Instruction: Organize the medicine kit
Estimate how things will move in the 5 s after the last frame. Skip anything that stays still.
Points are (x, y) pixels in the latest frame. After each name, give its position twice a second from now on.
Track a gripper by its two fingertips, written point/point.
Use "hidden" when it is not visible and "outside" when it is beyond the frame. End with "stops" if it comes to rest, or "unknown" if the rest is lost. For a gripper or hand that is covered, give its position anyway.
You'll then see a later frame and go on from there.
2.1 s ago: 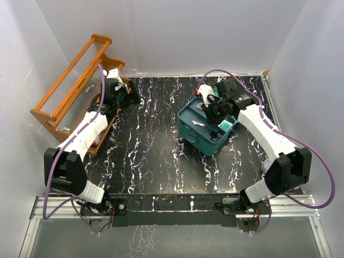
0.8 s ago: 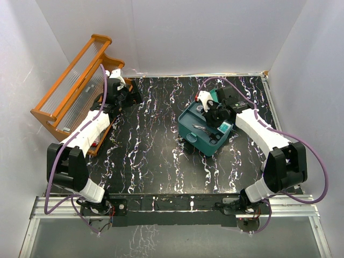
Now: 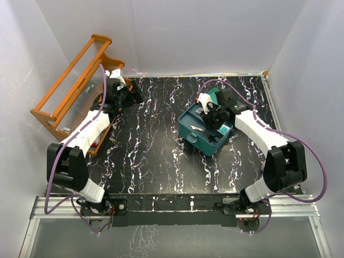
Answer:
teal medicine box: (211, 122) (211, 122) (211, 122) (211, 122) (211, 122) (211, 122) (209, 122) (190, 122) (187, 122) stops
black-handled scissors: (206, 134) (206, 134) (206, 135) (206, 135) (206, 135) (206, 135) (204, 135) (183, 135) (178, 135) stops
white and blue packet: (219, 126) (218, 126) (218, 126) (218, 126) (218, 126) (218, 126) (216, 126) (196, 127) (191, 127) stops
bagged tape roll: (202, 112) (202, 112) (202, 112) (202, 112) (202, 112) (202, 112) (200, 112) (182, 112) (178, 112) stops
robot's left gripper: (127, 101)/(144, 96) (127, 100)/(144, 95) (122, 108)/(139, 103) (124, 116)/(141, 112) (125, 122)/(142, 117) (131, 124)/(146, 120) (132, 123)/(147, 118) (132, 124)/(147, 119) (133, 123)/(148, 118) (138, 120)/(152, 114) (142, 116)/(155, 110)
robot's right gripper: (206, 128)/(208, 125) (206, 121)/(216, 113) (229, 103)/(248, 107) (242, 113)/(258, 126) (230, 123)/(244, 137) (225, 118)/(236, 130) (221, 113)/(231, 123) (197, 117)/(207, 126) (212, 109)/(223, 122) (211, 111)/(221, 124) (209, 104)/(217, 116)

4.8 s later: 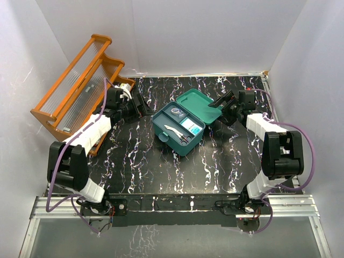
teal medicine box: (187, 121) (187, 120) (183, 118) (179, 123) (178, 127) stops
robot's left gripper: (140, 119)/(154, 112) (142, 114)/(155, 107) (141, 94)/(154, 87) (139, 87)/(154, 80) (144, 102)/(158, 96) (149, 117)/(157, 112) (155, 114)/(158, 112) (165, 106)/(168, 103) (144, 115)/(157, 106) (143, 128)/(153, 117) (154, 135)/(161, 124)
robot's right gripper: (210, 105)/(219, 118) (208, 100)/(217, 110) (201, 91)/(215, 91) (185, 114)/(199, 107) (192, 112)/(207, 112) (193, 119)/(207, 124) (194, 121)/(204, 124) (197, 122)/(206, 125) (198, 123)/(210, 126) (193, 109)/(210, 110) (186, 116)/(201, 116)

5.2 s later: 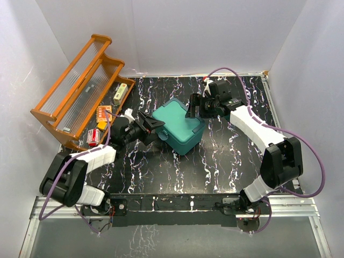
robot's left gripper: (159, 135)/(164, 123) (166, 133)/(169, 122) (166, 134)/(170, 124) (165, 135)/(170, 125) (164, 135)/(168, 126) (166, 130)/(169, 122) (164, 132)/(170, 122) (159, 137)/(168, 124) (164, 134)/(172, 121) (165, 134)/(172, 120) (168, 132)/(173, 121)

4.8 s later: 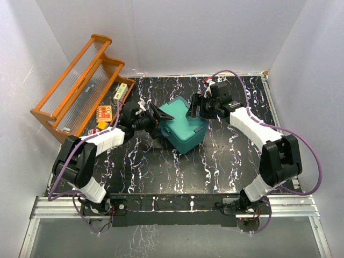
robot's left gripper: (168, 131)/(174, 118) (167, 133)/(173, 121) (164, 135)/(172, 123) (162, 135)/(170, 125) (164, 132)/(171, 123) (164, 132)/(171, 123) (165, 131)/(171, 123) (165, 132)/(171, 123) (151, 127)/(165, 118) (149, 102)/(164, 101) (155, 114)/(162, 112)
robot's right gripper: (186, 115)/(199, 116) (186, 116)/(198, 117) (185, 116)/(198, 117) (186, 116)/(198, 117) (186, 116)/(198, 117) (186, 116)/(198, 117) (185, 116)/(197, 117) (186, 116)/(198, 117) (190, 107)/(206, 110) (195, 125)/(208, 130) (197, 122)/(204, 126)

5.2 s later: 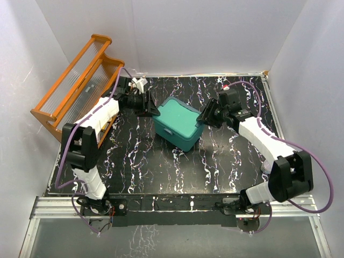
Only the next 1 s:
robot's left gripper: (154, 116)/(160, 115) (149, 127)/(160, 124) (129, 114)/(146, 113)
robot's right gripper: (198, 119)/(205, 122) (200, 111)/(211, 114) (216, 110)/(236, 113)

